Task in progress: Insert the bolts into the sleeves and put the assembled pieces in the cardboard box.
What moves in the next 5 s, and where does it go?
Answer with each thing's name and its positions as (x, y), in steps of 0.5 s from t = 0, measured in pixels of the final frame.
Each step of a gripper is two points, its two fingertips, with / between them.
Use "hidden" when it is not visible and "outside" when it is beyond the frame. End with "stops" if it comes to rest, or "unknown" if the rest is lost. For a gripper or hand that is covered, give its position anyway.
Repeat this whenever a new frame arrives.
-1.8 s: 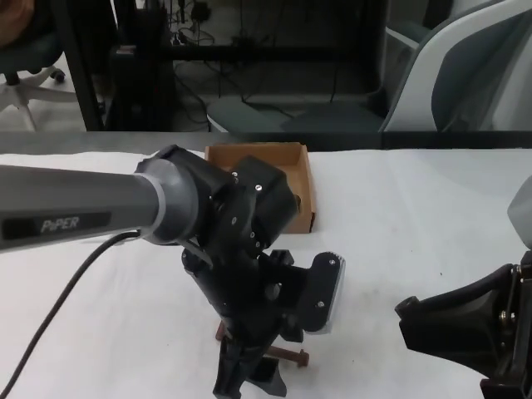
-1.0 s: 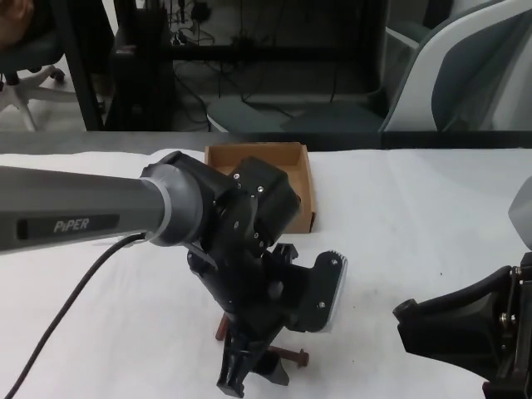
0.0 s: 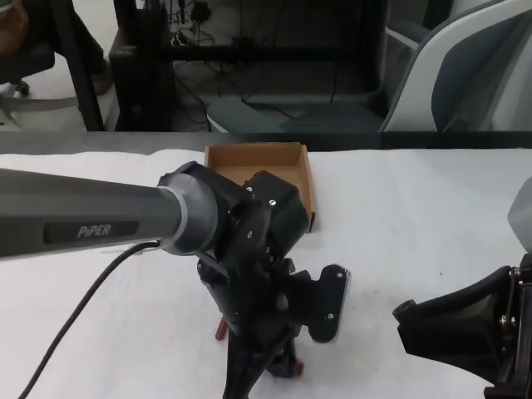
reddish-brown bolt: (274, 361) (258, 298) (257, 198) (256, 108) (240, 108) (224, 140) (222, 120) (231, 104) (233, 106) (233, 108) (233, 112)
black sleeve: (413, 323) (440, 308) (414, 280) (334, 258) (277, 242) (248, 229) (243, 205) (240, 196) (240, 193) (241, 192) (242, 197)
robot's left gripper: (283, 361)/(280, 370) (268, 283)/(270, 294) (240, 188)/(250, 198) (292, 85)/(302, 89) (223, 51)/(231, 51) (222, 116)/(230, 117) (219, 95)/(226, 96) (229, 85)/(236, 84) (230, 86)/(236, 86) (231, 89)/(237, 88) (233, 92)/(241, 92)
robot's right gripper: (411, 337)/(423, 321) (440, 318)/(452, 303) (434, 279)/(445, 268) (312, 278)/(325, 263) (271, 247)/(286, 237) (238, 236)/(254, 229) (232, 215)/(248, 209) (229, 205)/(245, 200) (229, 202)/(245, 198) (230, 202)/(246, 196) (232, 206)/(248, 200)

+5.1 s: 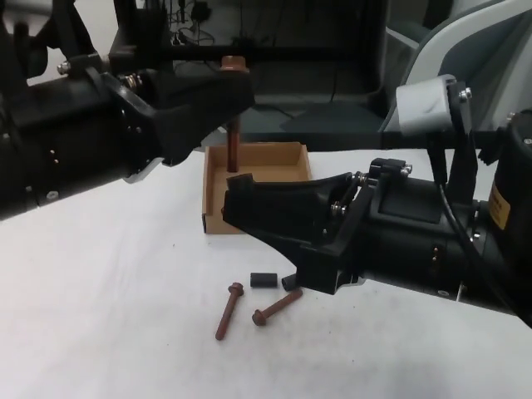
reddish-brown bolt: (234, 113) (234, 97) (233, 95) (232, 93) (231, 92) (229, 95) (227, 98) (226, 99) (229, 95) (233, 97) (232, 93)
black sleeve: (243, 198) (247, 193) (245, 186) (242, 180) (240, 177) (237, 178) (238, 181) (239, 182) (237, 174) (236, 164) (238, 154)
robot's left gripper: (233, 93)/(241, 93) (233, 78)/(241, 76) (233, 78)/(241, 76) (233, 74)/(241, 72) (233, 72)/(240, 69) (232, 74)/(239, 70) (228, 81)/(235, 79) (227, 78)/(235, 76) (229, 74)/(237, 72) (230, 76)/(237, 73) (234, 80)/(242, 76)
robot's right gripper: (233, 206)/(249, 200) (236, 201)/(253, 196) (237, 190)/(253, 185) (235, 183)/(251, 178) (231, 180)/(247, 174) (231, 181)/(247, 174) (230, 185)/(247, 178) (232, 188)/(249, 181) (228, 178)/(244, 171) (228, 171)/(244, 165) (229, 159)/(247, 153)

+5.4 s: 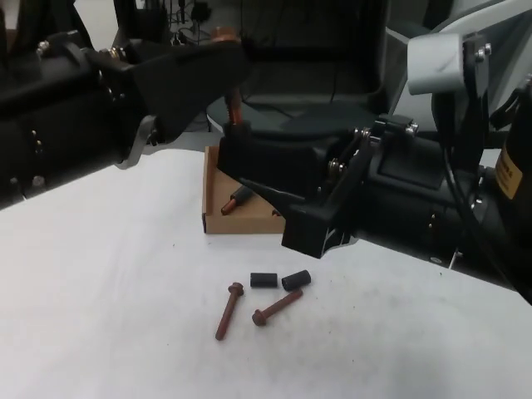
reddish-brown bolt: (232, 89) (230, 104) (236, 120) (268, 138) (284, 147) (256, 128) (261, 172) (266, 193) (266, 197) (263, 200) (261, 203)
black sleeve: (239, 145) (235, 139) (238, 129) (264, 126) (277, 130) (253, 119) (259, 166) (263, 188) (264, 192) (263, 197) (263, 200)
robot's left gripper: (232, 74)/(240, 71) (227, 105)/(236, 103) (217, 104)/(251, 97) (208, 112)/(252, 91) (56, 188)/(85, 189) outside outside outside outside outside (9, 350)/(33, 390)
robot's right gripper: (231, 151)/(249, 146) (232, 145)/(251, 140) (231, 142)/(250, 136) (236, 123)/(255, 119) (271, 145)/(288, 141) (241, 126)/(255, 124) (254, 184)/(268, 182) (257, 186)/(271, 183) (250, 203)/(292, 193) (247, 167)/(288, 158) (269, 267)/(320, 247)

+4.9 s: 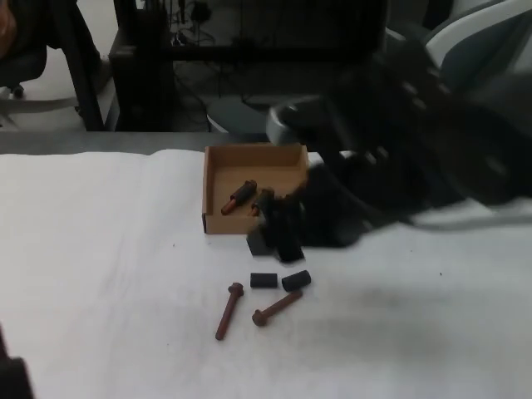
robot's left gripper: outside (102, 358)/(124, 384) (113, 368)/(132, 393) (111, 356)/(130, 382) (108, 336)/(125, 363) (102, 316)/(117, 346) (102, 316)/(118, 347) (92, 296)/(107, 332) (90, 293)/(105, 329) stops
robot's right gripper: (256, 244)/(304, 226) (378, 354)/(435, 335) (422, 389)/(477, 369) outside/(433, 386) (331, 338)/(356, 285) (333, 296)/(329, 241) (314, 299)/(308, 264) (308, 307)/(300, 273) (311, 305)/(301, 272) (312, 302)/(302, 269) (300, 281)/(295, 265)

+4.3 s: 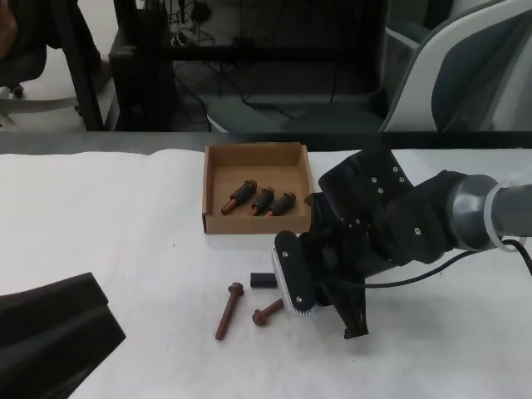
black sleeve: hidden hidden hidden hidden (355, 259) (364, 287) (363, 314) (359, 320) (355, 326) stops
robot's left gripper: (90, 293)/(105, 329) (90, 293)/(105, 329) (83, 284)/(100, 317) (75, 274)/(94, 304) (87, 317)/(116, 337) (132, 320)/(165, 328) (189, 294)/(235, 306) (213, 296)/(248, 307) (217, 294)/(251, 306) (216, 286)/(249, 300) (220, 295)/(249, 307)
robot's right gripper: (312, 301)/(303, 269) (304, 288)/(295, 261) (303, 283)/(298, 266) (299, 275)/(300, 257) (337, 261)/(347, 242) (376, 313)/(392, 294) (371, 337)/(388, 317) (366, 344)/(383, 323) (362, 350)/(378, 329) stops

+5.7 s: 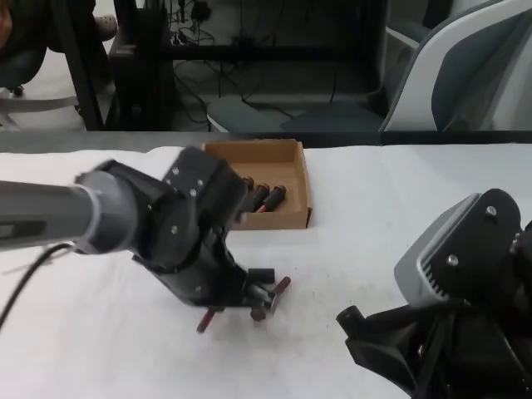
reddish-brown bolt: (216, 304) (229, 285) (211, 214) (220, 200) (212, 177) (205, 178) (209, 171) (217, 155) (216, 154) (214, 152) (212, 151)
black sleeve: (356, 325) (347, 340) (280, 309) (236, 267) (229, 261) (226, 255) (220, 241) (214, 224) (215, 223) (218, 215) (219, 210)
robot's left gripper: (221, 297)/(229, 300) (230, 270)/(239, 272) (223, 197)/(230, 197) (225, 180)/(230, 179) (215, 173)/(222, 172) (201, 136)/(210, 135) (215, 153)/(224, 152) (217, 138)/(226, 137) (216, 137)/(224, 136) (214, 139)/(223, 137) (219, 138)/(227, 137)
robot's right gripper: (362, 350)/(379, 330) (351, 364)/(369, 348) (281, 349)/(299, 337) (229, 282)/(247, 273) (227, 281)/(245, 272) (227, 281)/(245, 273) (216, 253)/(234, 247) (212, 243)/(231, 237) (214, 241)/(232, 236) (212, 234)/(230, 229) (223, 225)/(241, 222)

